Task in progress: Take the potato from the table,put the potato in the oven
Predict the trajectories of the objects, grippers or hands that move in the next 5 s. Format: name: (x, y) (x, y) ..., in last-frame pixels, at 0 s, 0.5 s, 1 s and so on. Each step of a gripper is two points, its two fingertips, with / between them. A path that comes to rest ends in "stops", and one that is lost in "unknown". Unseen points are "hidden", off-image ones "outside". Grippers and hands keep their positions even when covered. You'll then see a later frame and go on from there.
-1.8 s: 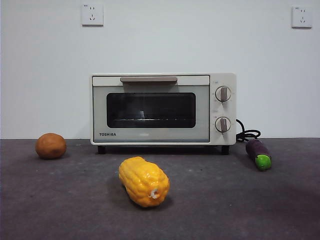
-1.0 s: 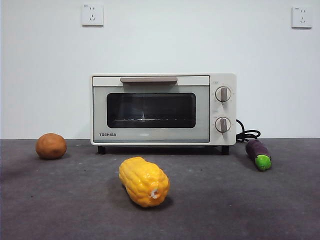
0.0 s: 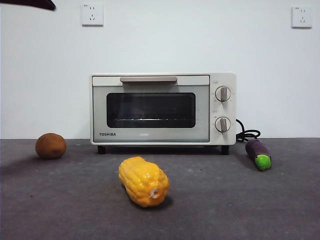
oven door with glass window: (151, 109) (151, 109) (151, 109) (151, 109) (151, 109) (151, 109) (151, 109) (150, 109) (148, 113) (147, 120) (145, 135)
left gripper: (54, 10)/(55, 7) (86, 30)/(87, 28) (112, 51)/(113, 49) (125, 69)/(127, 67) (133, 76)/(135, 74) (131, 76)/(133, 75) (131, 77)/(133, 76) (131, 82)/(133, 81) (131, 93)/(134, 91) (129, 112)/(132, 111) (121, 134)/(125, 134)

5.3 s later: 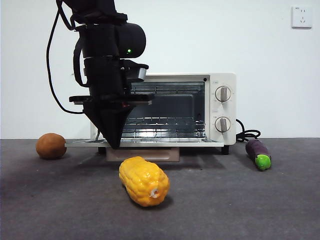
left gripper: (114, 149)/(118, 149) (120, 147)/(124, 147) (125, 81)/(129, 80) (106, 7)/(110, 6) outside outside outside outside outside outside outside
right gripper: outside outside outside outside outside outside outside (35, 35)/(45, 39) (30, 70)/(48, 73) (26, 92)/(55, 95) (18, 109)/(63, 112)

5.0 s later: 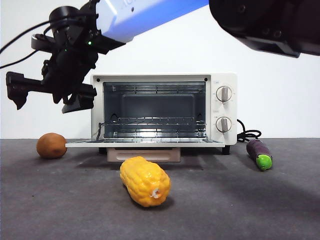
brown potato: (51, 146) (50, 146) (43, 146) (40, 146) (41, 146) (39, 146) (37, 146) (36, 127) (38, 98) hidden hidden
right gripper: (18, 109)/(63, 112) (18, 127)/(62, 126) (20, 143)/(62, 140) (23, 143)/(64, 141) (22, 144)/(63, 142) (23, 146)/(58, 144) (27, 147)/(53, 145) (26, 126)/(53, 125) (26, 96)/(54, 97) outside outside

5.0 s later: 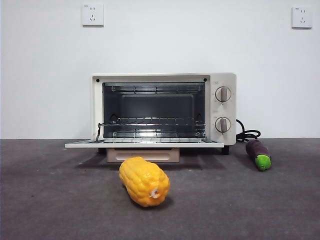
brown potato: hidden hidden (169, 1) (166, 53) (163, 92) (157, 101) (150, 111) stops
right gripper: outside outside outside (154, 82)/(182, 89) (154, 86)/(179, 92) (149, 97)/(171, 102) (142, 109)/(166, 113) (140, 88)/(181, 96) (147, 13)/(198, 27) outside outside

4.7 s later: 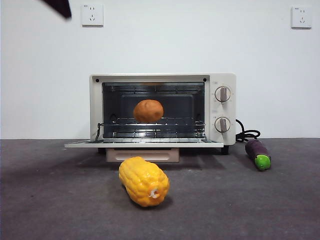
brown potato: (149, 111) (149, 111) (149, 111) (149, 111) (149, 111) (149, 111) (149, 111) (149, 110) (149, 108) (150, 105) (150, 105)
oven door with glass window: (145, 147) (145, 147) (145, 147) (145, 147) (145, 147) (145, 147) (145, 147) (145, 143) (146, 133) (147, 117) (149, 110)
left gripper: (66, 19)/(70, 17) (50, 104)/(54, 101) (38, 138)/(42, 136) (47, 157)/(51, 155) (53, 159)/(56, 156) (58, 161)/(61, 159) (64, 162)/(68, 160) (70, 155)/(73, 153) (75, 142)/(77, 140) (86, 116)/(87, 114) (92, 96)/(94, 94)

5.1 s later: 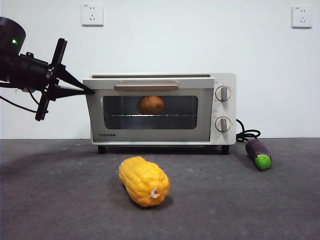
left gripper: (93, 94)/(94, 91) (97, 82)/(98, 80) (103, 66)/(104, 65) outside outside outside outside outside outside outside outside

